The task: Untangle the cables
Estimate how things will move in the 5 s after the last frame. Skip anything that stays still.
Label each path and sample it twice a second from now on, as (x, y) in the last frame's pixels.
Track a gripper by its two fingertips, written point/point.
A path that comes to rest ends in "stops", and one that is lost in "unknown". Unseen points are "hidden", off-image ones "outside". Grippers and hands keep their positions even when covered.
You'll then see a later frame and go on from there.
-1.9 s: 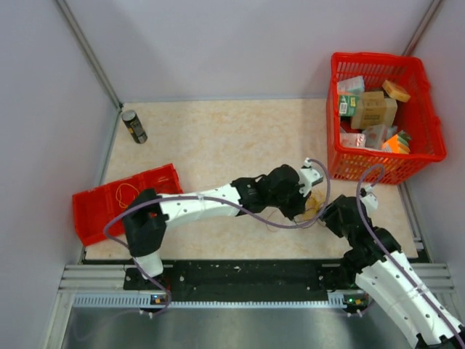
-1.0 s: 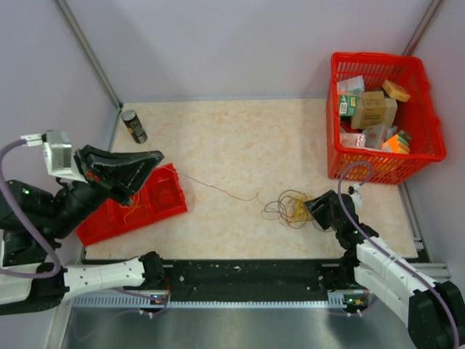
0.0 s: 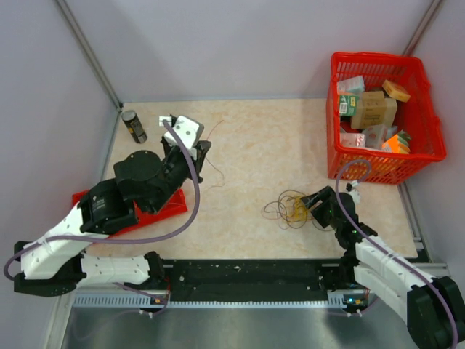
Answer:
thin pink cable: (214, 164) (199, 143) (213, 170) (232, 197) (239, 199) (236, 198) (236, 198) (236, 198) (236, 198) (233, 202) (223, 199)
robot's left gripper: (207, 142)/(207, 142) (169, 97)/(169, 97) (212, 139)/(212, 139) (223, 189)/(223, 189) (223, 194)/(240, 197) (232, 182)/(254, 187) (239, 176)/(255, 187) (226, 175)/(249, 177) (223, 188)/(243, 181) (230, 202)/(244, 191) (230, 197)/(230, 197)

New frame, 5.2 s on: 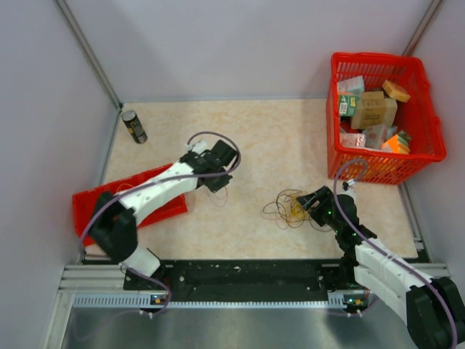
red compartment tray: (129, 204) (129, 204) (129, 204) (129, 204) (131, 203) (137, 201) (142, 199) stops
thin pink cable: (217, 193) hidden hidden hidden hidden hidden (107, 212) stops
thin pink cable: (286, 214) (286, 214) (286, 214) (286, 214) (280, 215) (265, 216) (245, 216) (246, 215) (240, 216) stops
thin dark cable: (286, 207) (286, 207) (286, 207) (286, 207) (281, 207) (267, 207) (251, 208) (252, 208) (247, 209) stops
thin dark cable: (302, 216) (302, 216) (302, 216) (302, 216) (297, 216) (282, 215) (263, 214) (263, 215) (258, 215) stops
thin yellow cable: (296, 209) (296, 209) (296, 209) (296, 209) (291, 209) (276, 209) (257, 209) (256, 208) (252, 209) stops
robot's left gripper: (223, 184)/(223, 184) (124, 174)/(124, 174) (86, 208)/(86, 208) (99, 209)/(99, 209) (105, 206)/(105, 204) (129, 188)/(140, 167) (218, 197)/(234, 197) (234, 214)/(254, 221) (204, 206)/(224, 200) (217, 209)/(232, 210) (226, 211)/(226, 211)
robot's right gripper: (298, 198)/(307, 207) (298, 198)/(307, 207) (297, 198)/(306, 207) (297, 198)/(306, 206) (297, 199)/(306, 208) (294, 201)/(303, 209) (262, 207)/(264, 207) (270, 204)/(278, 205) (265, 209)/(274, 209) stops

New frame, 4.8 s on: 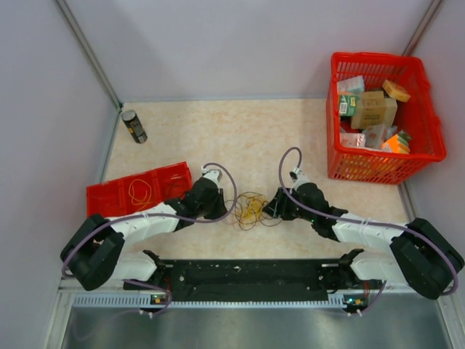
thin pink cable: (240, 215) (243, 212) (237, 190) (240, 191) (238, 198) (247, 224) (260, 238) (266, 243) (268, 244) hidden hidden
thin dark cable: (247, 209) (248, 209) (259, 207) (283, 204) (296, 201) hidden (296, 201) stops
thin dark cable: (258, 215) (259, 215) (277, 215) (301, 217) (316, 219) hidden hidden (316, 214) stops
thin yellow cable: (252, 209) (253, 209) (268, 207) (292, 208) (307, 210) hidden (309, 200) stops
robot's left gripper: (223, 212)/(226, 212) (237, 208)/(237, 208) (217, 171)/(217, 171) (194, 167)/(194, 167) (190, 161)/(190, 161) (235, 204)/(235, 204) (248, 219)/(248, 219) (253, 227)/(270, 236) (260, 232)/(278, 244) (259, 233)/(259, 233) (162, 172)/(162, 172)
robot's right gripper: (263, 209)/(271, 209) (257, 208)/(267, 208) (281, 204)/(281, 204) (318, 191)/(334, 203) (275, 215)/(293, 212) (248, 239)/(261, 230) (265, 214)/(281, 210) (291, 213)/(306, 219) stops

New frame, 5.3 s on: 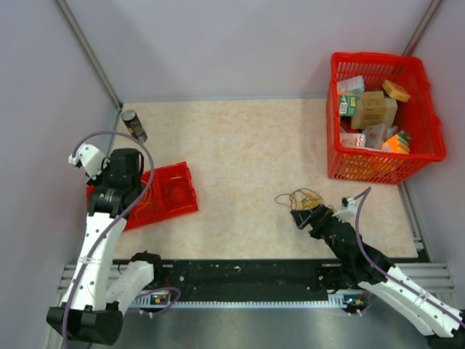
red compartment tray: (142, 199) (142, 199) (145, 198) (149, 197) stops
thin dark cable: (296, 201) (296, 201) (296, 201) (296, 201) (296, 201) (278, 201) (272, 203) (276, 205) (277, 206) (275, 206) (271, 207)
thin dark cable: (316, 214) (316, 214) (316, 214) (316, 214) (316, 214) (298, 217) (290, 220) (292, 222) (293, 223) (293, 223) (289, 223)
thin yellow cable: (309, 200) (309, 200) (309, 200) (309, 200) (308, 201) (285, 204) (277, 207) (282, 210) (285, 211) (284, 211) (280, 212)
robot's left gripper: (104, 182)/(104, 182) (93, 203)/(93, 203) (110, 206)/(110, 206) (109, 205)/(120, 182) (190, 178)/(213, 174) (243, 212)/(258, 221) (246, 216)/(259, 226) (262, 215)/(276, 226) (266, 215)/(273, 221) (268, 218)/(277, 226) (271, 225)/(271, 225)
robot's right gripper: (292, 211)/(308, 218) (292, 211)/(308, 218) (292, 211)/(308, 218) (292, 211)/(307, 218) (297, 213)/(314, 224) (294, 210)/(298, 212) (266, 219)/(266, 219) (286, 208)/(295, 211) (292, 210)/(301, 214) (291, 211)/(301, 215) (286, 213)/(297, 216)

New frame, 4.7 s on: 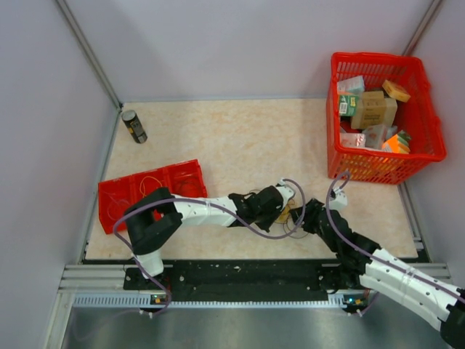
thin dark cable: (275, 206) (268, 207) (236, 207) (201, 203) (199, 195) (192, 191) (171, 192) (161, 187) (165, 187) stops
thin dark cable: (293, 223) (285, 222) (283, 224) (282, 228) (277, 230) (273, 232) (268, 236) (272, 235) (272, 235) (272, 234) (266, 231)
thin yellow cable: (284, 212) (276, 213) (278, 217) (286, 222) (286, 224) (286, 225) (287, 225) (290, 224) stops
robot's left gripper: (271, 223)/(271, 223) (274, 217)/(274, 217) (193, 166)/(193, 166) (181, 158)/(181, 158) (191, 162)/(191, 162) (165, 156)/(165, 156) (114, 147)/(114, 147) (98, 139)/(98, 139) (126, 137)/(126, 137) (119, 136)/(119, 136) (111, 138)/(111, 138)
robot's right gripper: (290, 211)/(300, 214) (278, 214)/(284, 215) (302, 209)/(304, 210) (305, 203)/(320, 211) (240, 225)/(253, 217) (214, 213)/(232, 207) (251, 207)/(265, 209) (289, 198)/(301, 206) (242, 223)/(256, 212) (227, 234)/(234, 225) (240, 219)/(240, 218)

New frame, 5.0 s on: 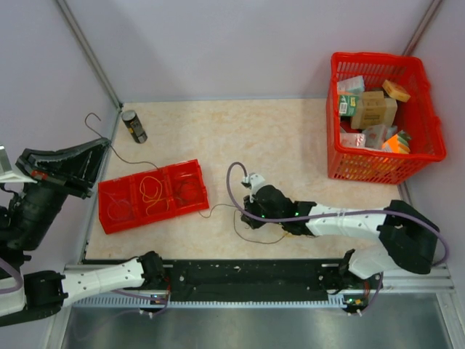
thin dark cable: (166, 184) (171, 175) (164, 192) (102, 169) (66, 144) (157, 129) (243, 173) (239, 219) (241, 228) stops
thin dark cable: (265, 231) (275, 225) (265, 233) (265, 227) (268, 222) (283, 222) (288, 221) stops
thin yellow cable: (291, 224) (291, 224) (292, 219) hidden hidden (304, 221) (307, 216) stops
robot's left gripper: (109, 138)/(109, 138) (96, 133)/(96, 133) (106, 137)/(106, 137) outside outside (135, 74)/(135, 74) (247, 133)/(247, 133) (258, 197)/(258, 197) (247, 203)/(261, 213) (242, 212)/(262, 226) (248, 224)/(253, 227)
robot's right gripper: (241, 218)/(241, 218) (275, 216)/(275, 216) (277, 213)/(295, 207) (250, 237)/(267, 228) (244, 237)/(258, 231) (295, 216)/(299, 217) (301, 212)/(305, 214) stops

